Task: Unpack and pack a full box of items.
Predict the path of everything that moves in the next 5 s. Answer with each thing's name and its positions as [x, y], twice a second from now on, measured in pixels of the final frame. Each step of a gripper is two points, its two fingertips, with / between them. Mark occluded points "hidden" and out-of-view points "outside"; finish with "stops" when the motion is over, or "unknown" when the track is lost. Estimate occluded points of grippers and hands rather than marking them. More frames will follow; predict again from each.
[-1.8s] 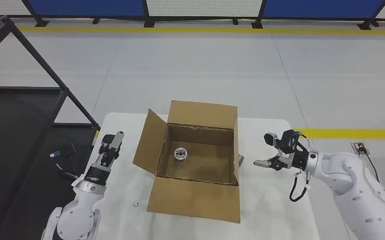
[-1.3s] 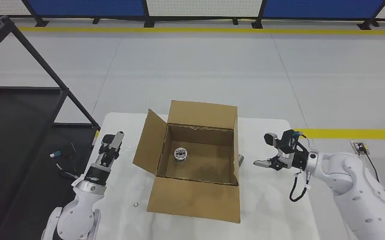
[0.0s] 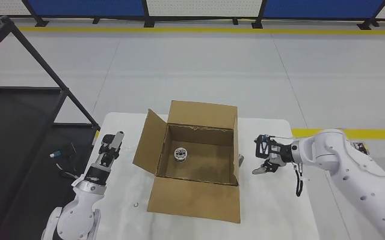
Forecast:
shiny metal cylinder: [239, 160] [239, 160] [239, 160] [239, 160] [239, 160] [239, 160] [239, 160] [238, 160] [238, 158] [246, 144] [250, 133]
robot's right gripper: [254, 176]/[257, 141] [253, 180]/[252, 147] [241, 172]/[246, 142] [239, 176]/[244, 146] [239, 173]/[248, 145] [237, 172]/[250, 147] [236, 171]/[247, 151] [234, 169]/[244, 152] [235, 165]/[241, 155] [242, 150]/[248, 140] [252, 129]/[257, 115]

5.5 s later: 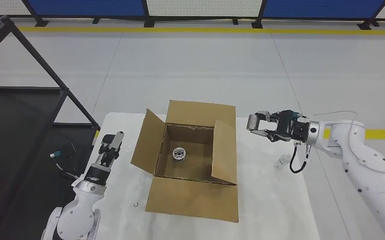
shiny metal cylinder: [253, 122] [253, 122] [253, 122] [231, 107] [195, 109] [196, 109] [195, 112] [194, 129] [193, 143] [193, 152] [192, 159]
robot's left gripper: [113, 137]/[121, 134] [113, 137]/[121, 134] [113, 137]/[121, 134] [114, 123]/[121, 118] [110, 115]/[113, 109] stops
robot's right gripper: [251, 131]/[255, 115] [251, 131]/[255, 115] [251, 131]/[255, 115] [237, 114]/[243, 97] [192, 119]/[197, 104] [193, 118]/[198, 104] [193, 118]/[198, 104] [192, 131]/[197, 116] [190, 155]/[193, 142] [189, 156]/[193, 143] [189, 165]/[194, 153]

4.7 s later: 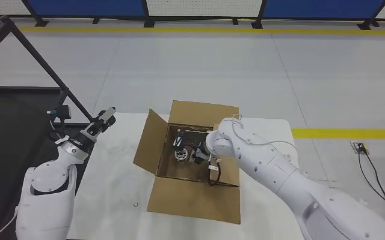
shiny metal cylinder: [193, 155] [192, 161] [192, 164] [192, 166] [194, 168] [195, 170] stops
robot's right gripper: [190, 162]/[195, 150] [190, 167]/[194, 155] [192, 171]/[196, 158] [189, 176]/[197, 152] [181, 168]/[191, 138] [173, 150]/[183, 118] [179, 128]/[190, 97] [180, 129]/[191, 97] [175, 122]/[187, 90] [196, 124]/[208, 92] [233, 148]/[255, 118]

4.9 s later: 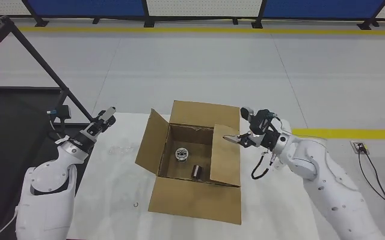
small white-capped bottle: [283, 161] [283, 161] [283, 161] [262, 140] [242, 118] [210, 130] [189, 145] [191, 151] [194, 154] stops
robot's left gripper: [110, 115]/[113, 109] [110, 115]/[113, 109] [110, 115]/[113, 109] [110, 115]/[113, 109] [110, 115]/[113, 109] [110, 115]/[113, 109] [110, 115]/[113, 109] [110, 115]/[113, 109] [110, 115]/[113, 109] [110, 115]/[114, 109] [138, 145]/[142, 150]
robot's right gripper: [223, 140]/[242, 109] [269, 171]/[299, 155] [275, 164]/[304, 156] [280, 151]/[286, 149] [251, 113]/[257, 108] [193, 129]/[195, 123] [185, 150]/[186, 143] [186, 157]/[188, 145] [184, 159]/[188, 140] [173, 143]/[178, 113] [182, 124]/[193, 89]

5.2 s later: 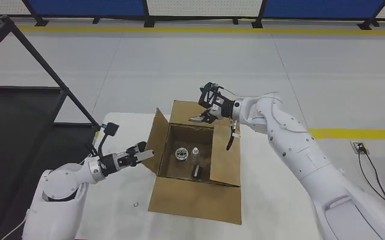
robot's left gripper: [148, 148]/[152, 153] [171, 150]/[180, 156] [177, 150]/[190, 151] [178, 149]/[190, 150] [178, 151]/[191, 151] [177, 144]/[189, 144] [152, 135]/[154, 134] [140, 150]/[144, 146] [140, 157]/[144, 155] [149, 193]/[149, 196] [145, 190]/[143, 191]
robot's right gripper: [190, 123]/[203, 89] [205, 133]/[215, 102] [211, 157]/[217, 127] [213, 162]/[219, 134] [213, 162]/[220, 136] [218, 138]/[229, 117] [237, 120]/[250, 114] [237, 118]/[250, 114] [229, 119]/[244, 117] [229, 120]/[239, 123] [232, 115]/[242, 119]

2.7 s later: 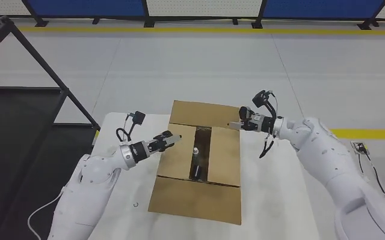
robot's left gripper: [172, 137]/[180, 137] [149, 137]/[150, 135] [140, 150]/[144, 146] [141, 173]/[142, 174] [150, 198]/[148, 200] [143, 195]/[145, 196] [145, 197]/[149, 199] [152, 204]/[151, 208] [154, 196]/[150, 202] [163, 174]/[164, 178] [169, 161]/[176, 164]
robot's right gripper: [228, 126]/[240, 112] [237, 118]/[250, 114] [237, 118]/[250, 114] [229, 119]/[244, 120] [231, 118]/[238, 123] [231, 114]/[243, 117] [228, 114]/[243, 119] [224, 115]/[237, 121] [230, 113]/[237, 117] [234, 111]/[239, 112] [228, 116]/[231, 119]

